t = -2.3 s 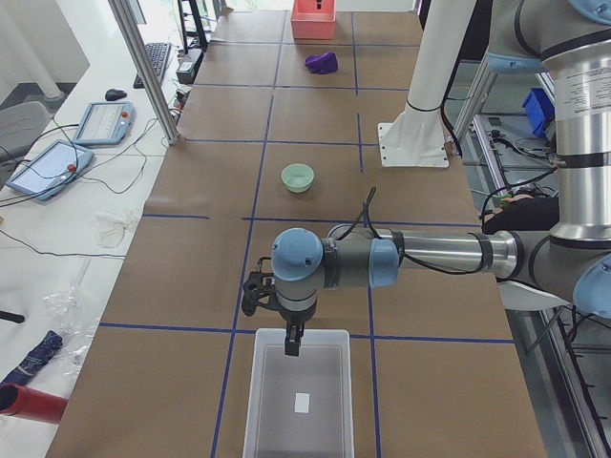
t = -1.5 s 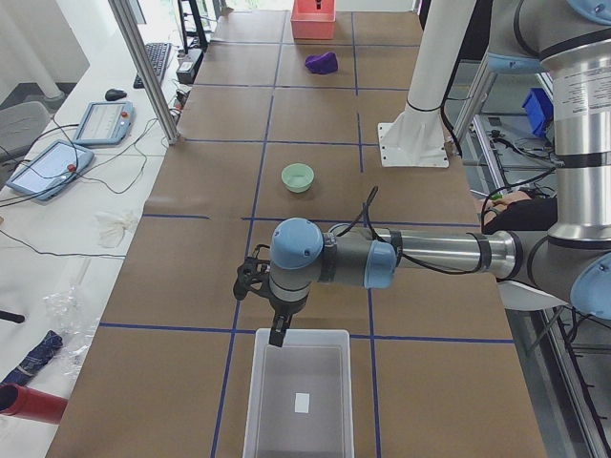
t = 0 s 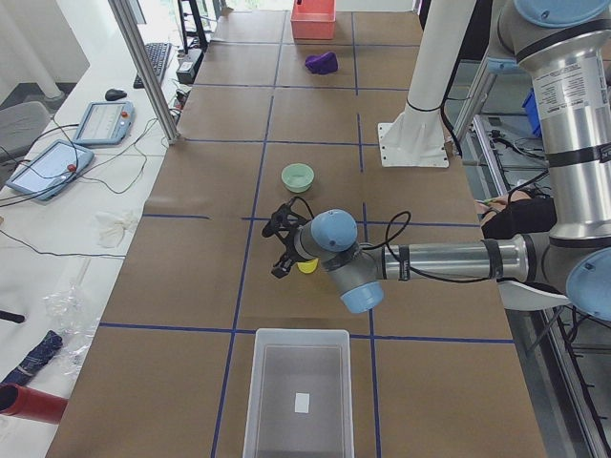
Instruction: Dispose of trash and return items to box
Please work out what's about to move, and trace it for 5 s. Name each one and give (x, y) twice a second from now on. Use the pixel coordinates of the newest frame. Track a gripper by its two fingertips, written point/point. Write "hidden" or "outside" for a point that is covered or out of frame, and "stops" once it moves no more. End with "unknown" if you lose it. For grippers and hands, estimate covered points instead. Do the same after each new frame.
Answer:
yellow cup: (307, 262) (307, 262) (307, 262) (307, 262) (306, 257) (305, 253) (306, 295) (309, 338) (319, 348) (326, 355) (329, 355)
left gripper: (277, 277)/(277, 271) (288, 277)/(288, 271) (299, 277)/(299, 270) (307, 279)/(307, 273) (303, 276)/(303, 271) (299, 272)/(299, 268) (298, 315)/(297, 311) (299, 359)/(298, 355) (310, 375)/(309, 371) (317, 384)/(317, 380) (316, 378)/(315, 374)

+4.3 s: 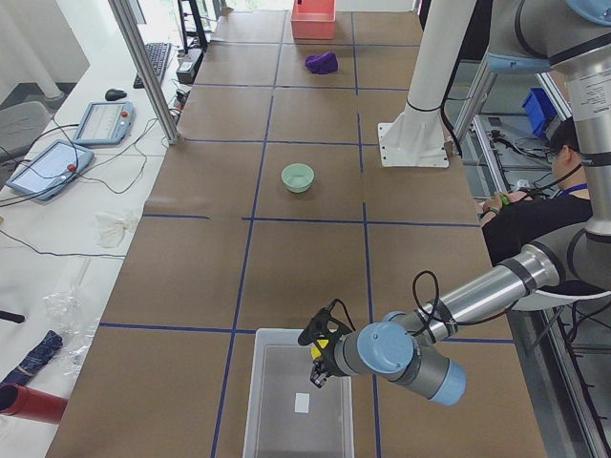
yellow cup: (326, 355) (328, 355) (330, 357) (329, 372) (326, 365) stops
purple cloth: (322, 63) (322, 63) (322, 63) (322, 63) (322, 63) (322, 63) (322, 63) (322, 63) (322, 62) (316, 43) (315, 30)
left gripper: (318, 385)/(317, 382) (316, 380)/(315, 376) (315, 375)/(314, 371) (309, 370)/(308, 364) (291, 357)/(290, 351) (275, 341)/(274, 335) (263, 322)/(262, 316) (253, 307)/(253, 302) (252, 307)/(252, 302) (253, 306)/(252, 301) (251, 302)/(250, 297)
right gripper: outside outside outside outside outside outside outside (321, 52)/(327, 55) (324, 53)/(328, 54) (316, 28)/(318, 28) outside

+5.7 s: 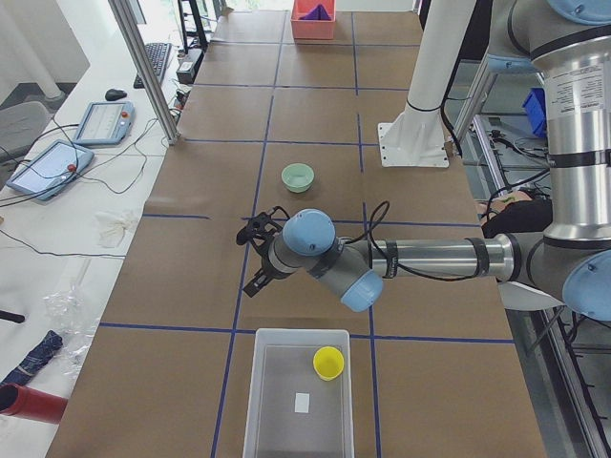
light green bowl: (298, 177) (298, 177) (298, 177) (298, 177) (298, 177) (297, 173) (294, 160) (288, 185) (278, 252) (269, 318) (273, 343)
left gripper: (248, 295)/(247, 289) (258, 259)/(258, 253) (268, 223)/(269, 217) (283, 209)/(284, 203) (299, 199)/(300, 194) (306, 188)/(306, 184) (298, 174)/(298, 170) (284, 199)/(284, 195) (264, 265)/(264, 261) (245, 332)/(244, 327) (251, 358)/(250, 353)

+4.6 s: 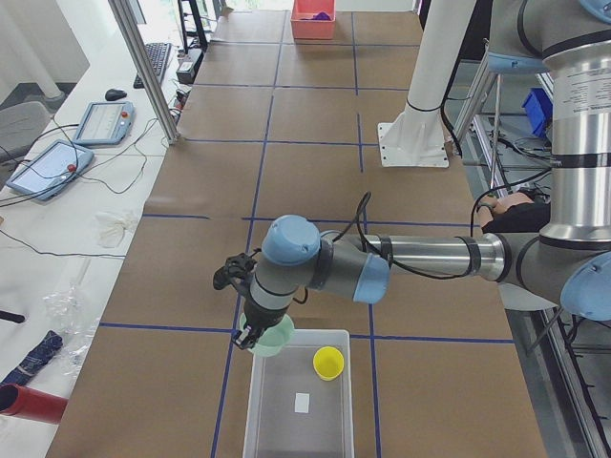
light green bowl: (266, 333) (275, 345) (284, 358) (286, 376) (284, 388) stops
left gripper: (241, 347)/(240, 343) (254, 361)/(253, 356) (268, 375)/(267, 370) (266, 375)/(265, 370) (266, 362)/(266, 356) (284, 346)/(284, 340) (294, 348)/(295, 342) (299, 360)/(300, 354) (300, 356)/(301, 351) (300, 353)/(301, 348) (301, 351)/(302, 346)

